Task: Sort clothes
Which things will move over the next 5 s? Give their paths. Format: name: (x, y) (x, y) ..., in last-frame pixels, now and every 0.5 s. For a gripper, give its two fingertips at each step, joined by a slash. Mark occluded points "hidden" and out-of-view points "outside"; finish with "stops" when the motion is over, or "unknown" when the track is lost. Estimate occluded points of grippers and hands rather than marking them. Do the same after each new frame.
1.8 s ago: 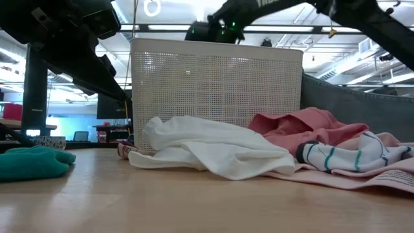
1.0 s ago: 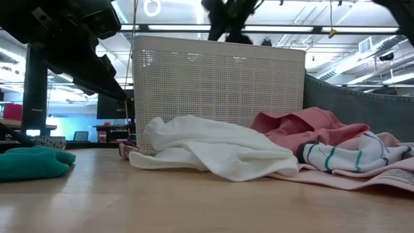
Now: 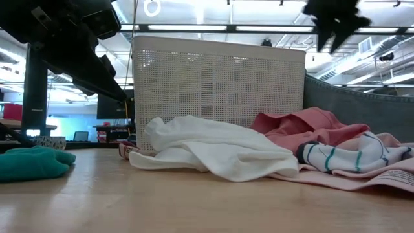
grey-blue garment: (359, 116) (359, 116) (359, 118) (354, 116) (312, 75) (266, 42) (237, 36) (233, 53) (229, 52) (237, 46) (244, 39)
robot's left gripper: (124, 99)/(118, 92) (124, 99)/(118, 92) (124, 99)/(118, 92) (126, 95)/(120, 87) (127, 93)/(121, 85) (127, 92)/(121, 84) (126, 92)/(119, 84) (126, 92)/(119, 83) (121, 91)/(113, 82) stops
robot's right gripper: (318, 52)/(330, 54) (326, 81)/(335, 90) (344, 102)/(349, 104) (324, 104)/(324, 104) (300, 7)/(300, 8) outside outside (211, 55)/(211, 55) (186, 111)/(193, 114) (193, 64)/(202, 71) (241, 25)/(250, 30)

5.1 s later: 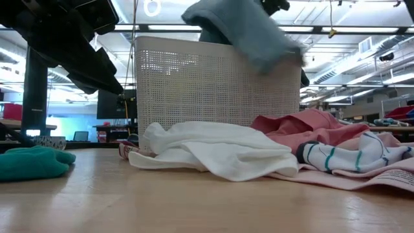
grey-blue garment: (246, 38) (239, 42) (232, 46) (226, 48) (225, 41) (219, 39) (219, 39) (219, 39) (219, 39) (217, 38) (214, 39)
robot's right gripper: (247, 22)/(255, 26) (228, 6)/(236, 13) (223, 59)/(231, 65) (230, 80)/(238, 84) (241, 48)/(248, 52) (275, 33)/(283, 36) (279, 67)/(287, 71) (285, 70)/(291, 72) (284, 85)/(285, 84) (271, 60)/(272, 60) (221, 35)/(221, 35)

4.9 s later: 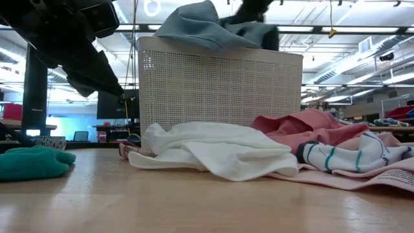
grey-blue garment: (213, 36) (219, 52) (222, 47) hidden hidden hidden hidden hidden (225, 61) stops
robot's left gripper: (121, 94)/(115, 84) (107, 87)/(97, 75) (107, 86)/(97, 74) (109, 86)/(100, 74) (111, 82)/(102, 69) (110, 84)/(101, 71) (110, 84)/(100, 72) (110, 84)/(101, 71) (111, 84)/(101, 71) (117, 72)/(105, 58) (117, 72)/(105, 59)
robot's right gripper: (232, 24)/(232, 24) (207, 107)/(209, 109) (219, 74)/(224, 80) (236, 21)/(240, 31) (192, 29)/(193, 33) (184, 104)/(184, 104) (201, 47)/(202, 50) (261, 9)/(265, 19) (318, 7)/(322, 14) (319, 81)/(323, 85) (306, 119)/(311, 120)

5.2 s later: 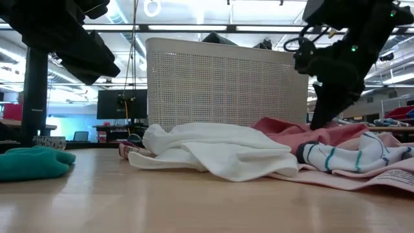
dusty red garment: (306, 137) (288, 85) (246, 10) hidden hidden hidden (260, 54) (262, 54) (262, 54) hidden hidden
white cloth: (214, 150) (214, 150) (214, 150) (214, 150) (214, 150) (214, 150) (214, 150) (214, 150) (214, 150) (214, 151) (212, 121)
robot's left gripper: (116, 74)/(104, 61) (116, 74)/(104, 61) (116, 73)/(104, 61) (116, 74)/(104, 61) (116, 74)/(104, 62) (116, 74)/(104, 62) (116, 74)/(104, 62) (116, 74)/(104, 61) (83, 69)/(64, 52) (71, 61)/(47, 42) (74, 49)/(50, 27)
robot's right gripper: (311, 128)/(311, 128) (269, 27)/(269, 27) outside outside (216, 67)/(218, 68) (208, 106)/(215, 109) (219, 45)/(225, 52) outside/(264, 3) outside/(286, 9) (245, 95)/(252, 97) (230, 145)/(231, 145)

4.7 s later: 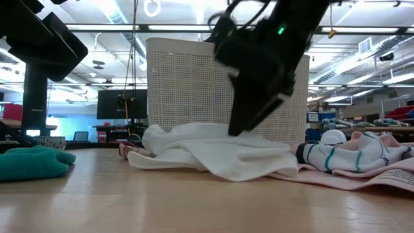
white cloth: (213, 151) (211, 102) (209, 53) (207, 4) (218, 49) hidden hidden hidden hidden hidden hidden
small light pink cloth: (354, 146) (354, 146) (354, 146) (354, 146) (354, 146) (354, 146) (354, 146) (354, 146) (354, 146) (358, 134) (367, 105)
robot's left gripper: (72, 61)/(48, 42) (75, 48)/(50, 26) (84, 48)/(64, 27) (91, 56)/(76, 38) stops
robot's right gripper: (234, 132)/(243, 130) (232, 106)/(233, 107) outside outside (213, 31)/(216, 34) (194, 93)/(206, 98) (205, 53)/(215, 64) (251, 9)/(260, 22) (293, 21)/(303, 31) (324, 116)/(337, 119) (354, 153)/(364, 155)

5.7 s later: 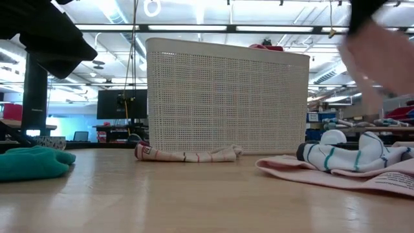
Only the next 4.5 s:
small light pink cloth: (380, 63) (250, 23) (210, 30) hidden hidden hidden hidden hidden hidden hidden
teal green cloth: (32, 164) (32, 164) (32, 164) (32, 164) (32, 164) (32, 164) (33, 164) (52, 148) (126, 69) (184, 5)
robot's left gripper: (93, 57)/(78, 39) (96, 56)/(82, 40) (96, 56)/(83, 40) (96, 57)/(82, 40) (96, 57)/(83, 40) (78, 79)/(60, 65) (42, 133)/(28, 128) (46, 163)/(43, 164) (119, 51)/(119, 51) outside
robot's right gripper: (351, 42)/(351, 42) outside (207, 36)/(208, 36) (191, 90)/(201, 94) (202, 49)/(211, 59) (253, 4)/(261, 13) outside outside (364, 87)/(363, 103) (337, 94)/(338, 109)

